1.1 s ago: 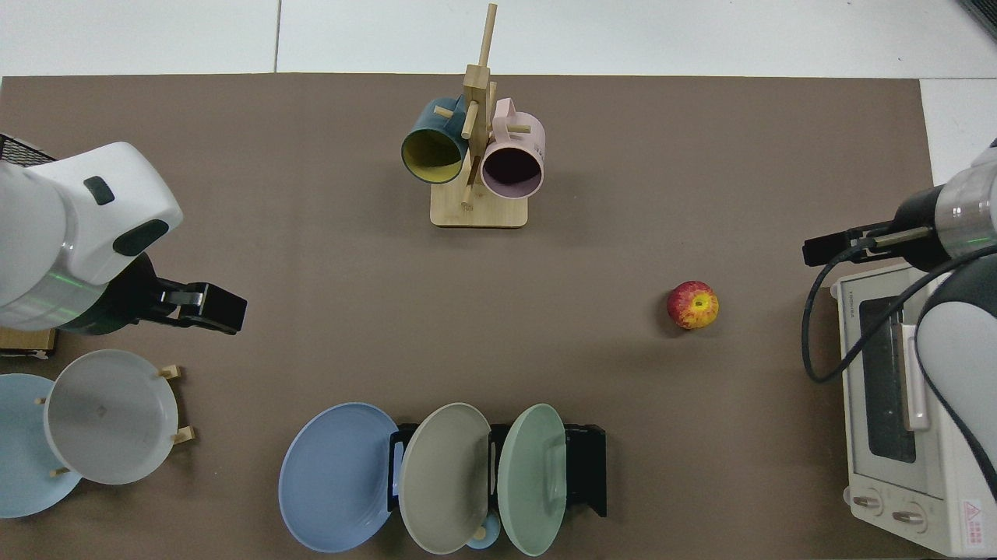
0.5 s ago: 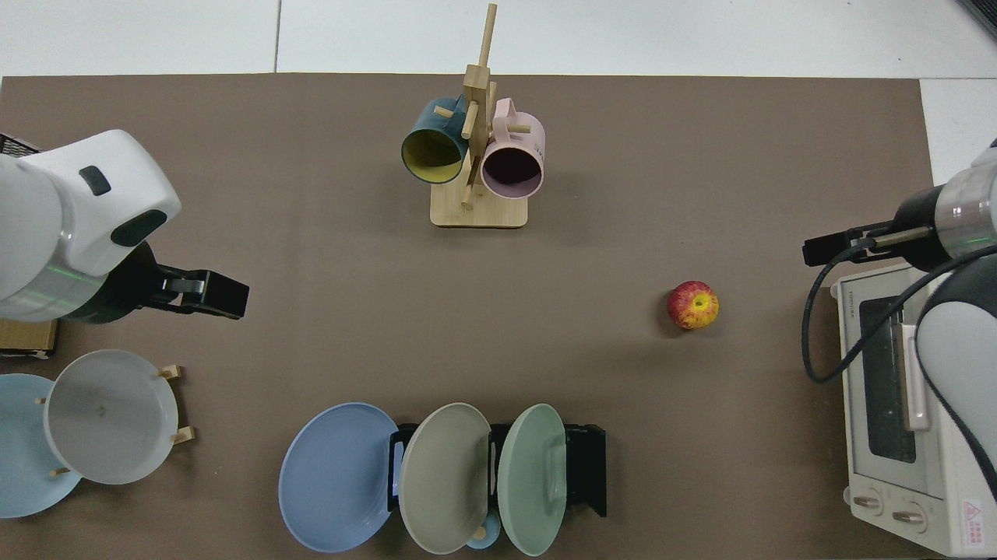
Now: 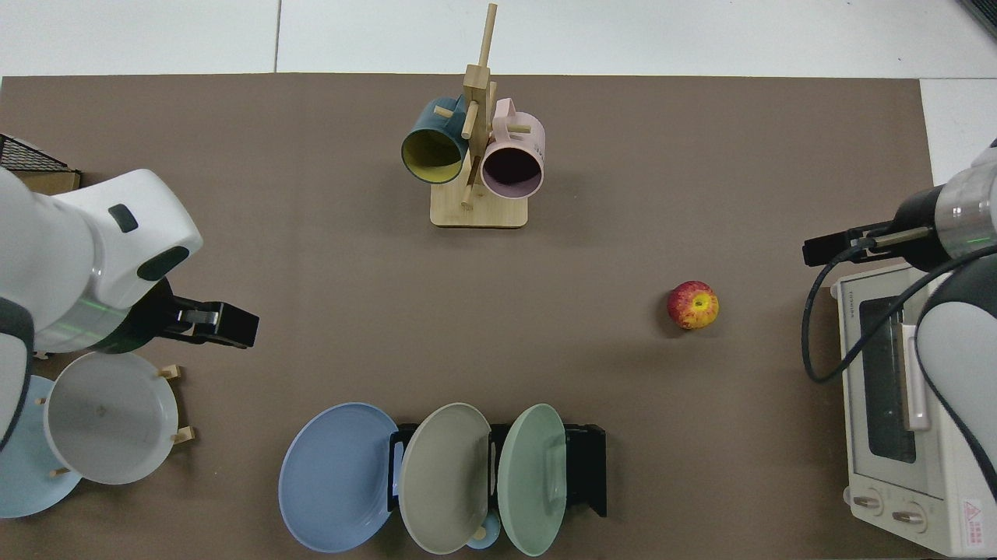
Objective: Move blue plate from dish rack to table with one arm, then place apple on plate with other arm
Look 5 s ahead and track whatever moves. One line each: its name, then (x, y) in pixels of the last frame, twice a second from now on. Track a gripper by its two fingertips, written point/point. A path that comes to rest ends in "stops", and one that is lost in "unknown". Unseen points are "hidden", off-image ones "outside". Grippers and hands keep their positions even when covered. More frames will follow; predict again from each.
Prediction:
blue plate: (340, 476) (340, 476) (340, 476) (341, 477) (345, 475) (342, 443) (329, 370) (408, 331) (460, 315) (482, 316) (500, 325)
red and yellow apple: (693, 305) (693, 305) (693, 305) (693, 305) (693, 305) hidden (712, 288) (748, 278) stops
robot's left gripper: (241, 334)/(150, 326) (280, 405)/(200, 398) (315, 448)/(249, 436) (331, 469)/(279, 458) (324, 467)/(311, 464) (306, 439)/(296, 437) (298, 363)/(288, 361) (374, 328)/(366, 328) (434, 311)/(427, 312) (457, 321)/(444, 322) (462, 326)/(431, 328)
robot's right gripper: (885, 244)/(809, 255) (858, 249)/(785, 262) (769, 239)/(705, 255) (724, 258)/(669, 271) (715, 289)/(663, 301) (707, 297)/(667, 306) (727, 274)/(683, 281) (768, 263)/(718, 269) stops

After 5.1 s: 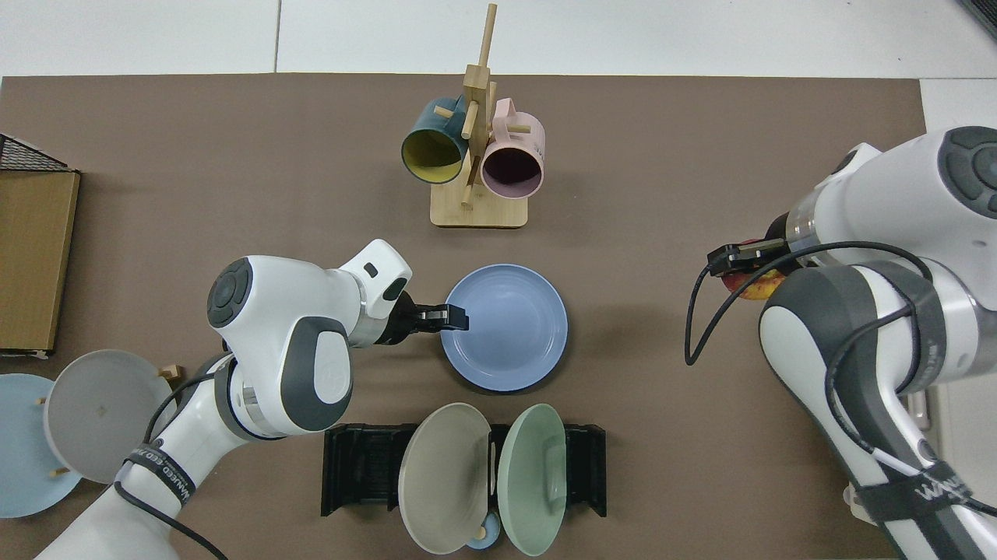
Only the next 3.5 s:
red and yellow apple: (752, 278) (697, 289) (581, 308) (509, 320) stops
robot's left gripper: (456, 330)/(422, 331) (295, 335)/(230, 328) (237, 311)/(149, 299) (219, 305)/(128, 292) (214, 303)/(122, 291) (201, 300)/(109, 291) (185, 297)/(92, 291) (185, 297)/(92, 291)
robot's right gripper: (769, 263)/(718, 269) (708, 276)/(656, 280) (597, 293)/(547, 293) (524, 311)/(479, 310) (523, 319)/(481, 317) (534, 306)/(476, 301) (671, 234)/(606, 236) (837, 209)/(770, 222)

